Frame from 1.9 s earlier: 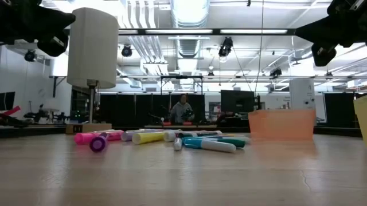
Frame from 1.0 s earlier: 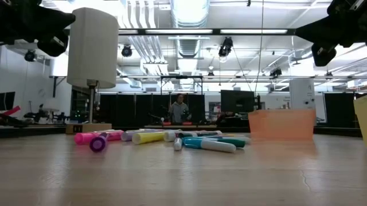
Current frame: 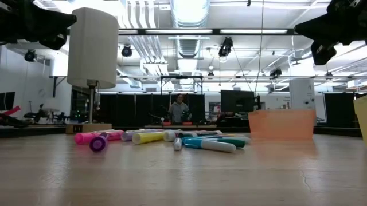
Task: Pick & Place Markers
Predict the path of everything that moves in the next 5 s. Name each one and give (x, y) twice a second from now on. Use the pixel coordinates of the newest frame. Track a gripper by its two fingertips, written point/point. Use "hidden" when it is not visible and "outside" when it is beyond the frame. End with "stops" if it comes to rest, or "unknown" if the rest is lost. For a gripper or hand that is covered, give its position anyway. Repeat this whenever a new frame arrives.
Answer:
robot's left gripper: (71, 14)/(71, 14) (70, 9)/(70, 9) (71, 5)/(71, 5) (71, 1)/(71, 1) (71, 3)/(71, 3) (71, 6)/(71, 6) (71, 9)/(71, 9) stops
robot's right gripper: (295, 28)/(295, 28) (284, 44)/(284, 44) (272, 48)/(272, 48) (218, 50)/(218, 51) (202, 88)/(198, 88) (200, 119)/(193, 115) (205, 133)/(198, 129) (205, 134)/(200, 131) (201, 135)/(198, 133) (203, 139)/(200, 137) (202, 140)/(200, 138)

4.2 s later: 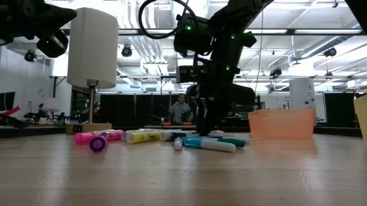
marker with black cap: (198, 136) (199, 136) (200, 136) (202, 127) (206, 106) (209, 89) hidden hidden hidden hidden hidden
robot's left gripper: (71, 10)/(71, 10) (71, 11)/(71, 11) (71, 11)/(71, 11) (71, 11)/(71, 11) (71, 13)/(71, 13) (71, 15)/(71, 15) (72, 17)/(72, 17) stops
robot's right gripper: (203, 137)/(200, 135) (202, 139)/(199, 137) (203, 140)/(200, 138) (203, 142)/(202, 142) (196, 112)/(195, 112) (219, 92)/(220, 92) (248, 89)/(249, 89) (272, 110)/(275, 110) (272, 120)/(274, 120) (269, 123)/(274, 122) (249, 107)/(254, 107)

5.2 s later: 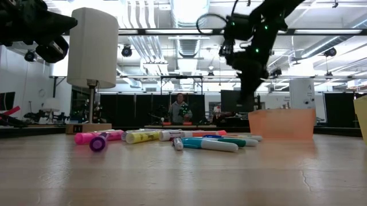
coral red highlighter: (202, 134) (202, 134) (202, 134) (209, 134) (212, 134) (214, 121) (223, 96) (245, 93) (258, 100) hidden hidden
robot's left gripper: (72, 19)/(72, 19) (72, 20)/(72, 20) (72, 20)/(72, 20) (72, 22)/(72, 22) (72, 22)/(72, 22) (72, 22)/(72, 22) (73, 25)/(73, 25) stops
robot's right gripper: (239, 99)/(242, 99) (220, 96)/(219, 97) (203, 109)/(200, 109) (212, 133)/(208, 131) (212, 137)/(211, 136) (210, 117)/(210, 117) (227, 93)/(227, 93) (246, 92)/(247, 92) (271, 111)/(272, 110) (279, 115)/(279, 115) (232, 97)/(232, 97)

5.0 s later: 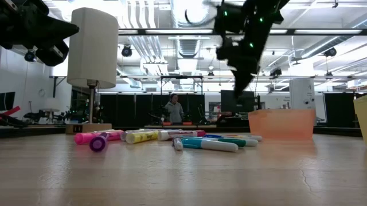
red Expo marker: (182, 135) (181, 135) (181, 135) (182, 135) (184, 135) (188, 132) (198, 111) (219, 86) (260, 90) (274, 110) hidden
robot's right gripper: (232, 97)/(232, 97) (191, 80)/(190, 80) (190, 109)/(189, 107) (184, 124)/(181, 121) (187, 140)/(184, 136) (192, 138)/(191, 138) (193, 109)/(192, 109) (219, 86)/(220, 87) (259, 93)/(261, 93) (270, 113)/(272, 112) (269, 116)/(271, 116)

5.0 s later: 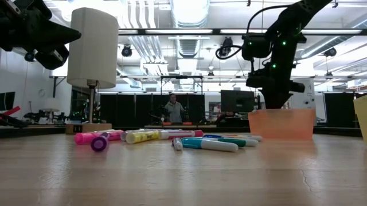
red Expo marker: (181, 134) (181, 134) (181, 134) (181, 134) (181, 134) (181, 134) (185, 134) (194, 135) (211, 101) (233, 78) (268, 102)
robot's left gripper: (75, 33)/(75, 33) (75, 33)/(75, 33) (75, 33)/(75, 33) (75, 33)/(75, 33) (75, 34)/(75, 34) (75, 36)/(75, 36) (75, 36)/(75, 36) (75, 36)/(75, 36) outside outside outside
robot's right gripper: (269, 116)/(271, 116) (267, 116)/(273, 116) (228, 85)/(230, 86) (202, 83)/(201, 85) (178, 102)/(176, 101) (180, 127)/(177, 124) (183, 136)/(181, 135) (191, 138)/(190, 138) (200, 101)/(200, 101) (228, 81)/(229, 81) (262, 107)/(264, 107)

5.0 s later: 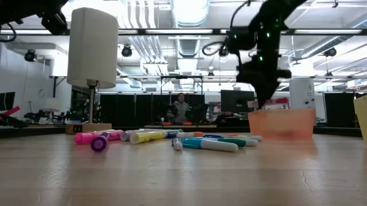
robot's right gripper: (262, 107)/(264, 107) (265, 119)/(268, 119) (255, 111)/(263, 110) (244, 99)/(252, 99) (230, 85)/(236, 86) (196, 60)/(201, 65) (189, 50)/(191, 56) (188, 44)/(188, 50) (186, 46)/(185, 51) (188, 52)/(188, 54) (192, 61)/(192, 62)

